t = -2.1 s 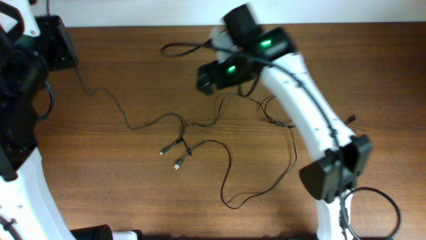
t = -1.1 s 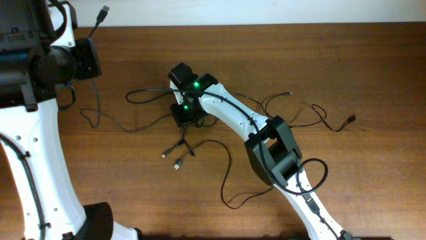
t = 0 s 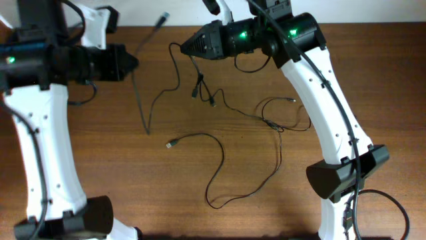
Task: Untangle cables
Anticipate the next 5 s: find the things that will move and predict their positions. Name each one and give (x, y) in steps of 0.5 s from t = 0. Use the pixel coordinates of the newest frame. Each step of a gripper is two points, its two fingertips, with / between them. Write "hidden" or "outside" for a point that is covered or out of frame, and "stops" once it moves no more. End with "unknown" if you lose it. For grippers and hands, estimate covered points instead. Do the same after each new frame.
black cable with bulky plugs: (159, 83) (167, 73) (175, 67) (188, 124) (193, 134) (193, 135) (189, 131) (83, 69) (28, 129) (32, 157) (36, 162)
short thin black cable: (238, 105) (237, 104) (235, 104) (222, 115) (220, 117) (220, 117) (220, 115) (221, 111) stops
robot's left gripper: (135, 62)/(135, 62) (181, 56)/(183, 57) (180, 39)/(187, 49) (142, 18)/(145, 21) (167, 78)/(177, 77) (192, 129)/(203, 127) (196, 132)/(196, 132) (0, 59)/(0, 59) outside (13, 196)/(11, 191) outside
robot's right gripper: (183, 49)/(183, 49) (177, 54)/(177, 54) (177, 56)/(177, 56) (206, 70)/(235, 73) (266, 52)/(295, 63) (274, 60)/(305, 69) (275, 62)/(306, 70) (276, 63)/(307, 71) (275, 64)/(306, 72) (275, 72)/(307, 79) (275, 72)/(307, 79)

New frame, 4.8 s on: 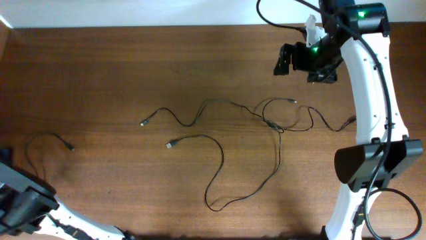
black cable with bulky plugs: (37, 159) (35, 165) (32, 171) stops
short thin black cable: (221, 111) (221, 111) (221, 111) (223, 110) (227, 97) (232, 87) (235, 89) (236, 93) (237, 93) (237, 93) (234, 91)
long black USB cable: (256, 154) (256, 154) (256, 154) (258, 154) (260, 142) (248, 122) (242, 119) (243, 123) (244, 125) (256, 123) (288, 112)
robot's left gripper: (14, 205)/(16, 177) (34, 65)/(71, 48) (236, 95)/(260, 106) (257, 110)/(262, 123) (263, 58)/(263, 58) (249, 29)/(249, 29) (244, 45)/(244, 45) (243, 46)/(243, 46) (243, 48)/(243, 48) (242, 49)/(242, 49) (221, 54)/(221, 54)
robot's right gripper: (275, 72)/(307, 79) (284, 68)/(312, 75) (353, 57)/(385, 74) (353, 58)/(385, 74) (341, 58)/(374, 72) (296, 59)/(318, 64) (280, 69)/(291, 72) (249, 67)/(259, 75) (241, 76)/(252, 83) (237, 87)/(237, 87) (314, 53)/(314, 53)

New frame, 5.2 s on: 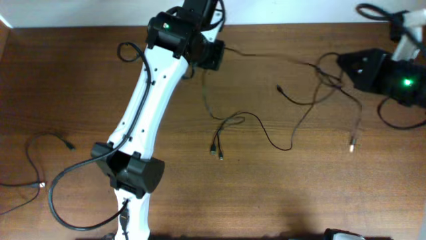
short thin black cable: (233, 90) (166, 91) (70, 88) (40, 88) (62, 87) stops
long black USB cable: (301, 108) (323, 126) (325, 130) (320, 131) (303, 123) (278, 109) (275, 112) (267, 105) (212, 79) (233, 133) (240, 131)
robot's left gripper: (209, 58)/(209, 58) (119, 53)/(119, 53) outside outside/(29, 50) (103, 40)/(132, 33) (248, 46)/(251, 63) (273, 58)/(273, 58) (258, 46)/(258, 46) (173, 24)/(173, 24) (231, 116)/(237, 118) (237, 116)/(255, 121)
robot's right gripper: (340, 60)/(340, 60) (425, 78)/(425, 78) (405, 77)/(405, 77) (403, 82)/(403, 82) (315, 63)/(315, 63) (297, 49)/(297, 49) (305, 69)/(308, 71) (287, 62)/(287, 62) (339, 67)/(367, 79) (340, 71)/(366, 82) (338, 75)/(364, 86)

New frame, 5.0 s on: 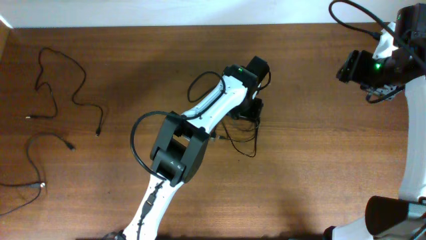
long black USB cable: (240, 131) (248, 134) (256, 137) (261, 136) (216, 103) (101, 77) (29, 93) (45, 97) stops
robot's left gripper: (237, 116)/(255, 121) (243, 120)/(265, 132) (262, 118)/(283, 131) (264, 125)/(280, 136) (242, 101)/(242, 101) outside outside/(23, 54) (122, 39)/(162, 39) stops
robot's right gripper: (338, 75)/(364, 86) (338, 76)/(364, 86) (338, 76)/(364, 86) (338, 76)/(364, 86) (338, 76)/(364, 86) (337, 77)/(363, 88) (336, 80)/(363, 90) (332, 90)/(371, 93) (299, 88)/(339, 68) (283, 154)/(317, 137) (281, 158)/(313, 141)

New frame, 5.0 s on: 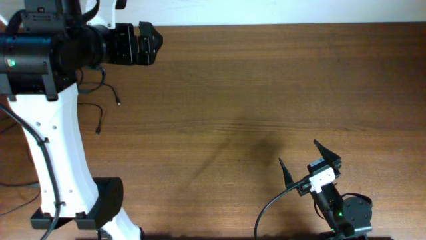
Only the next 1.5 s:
robot's left gripper: (123, 39)/(162, 40) (102, 73)/(145, 78) (116, 142)/(154, 145) (121, 145)/(157, 148)

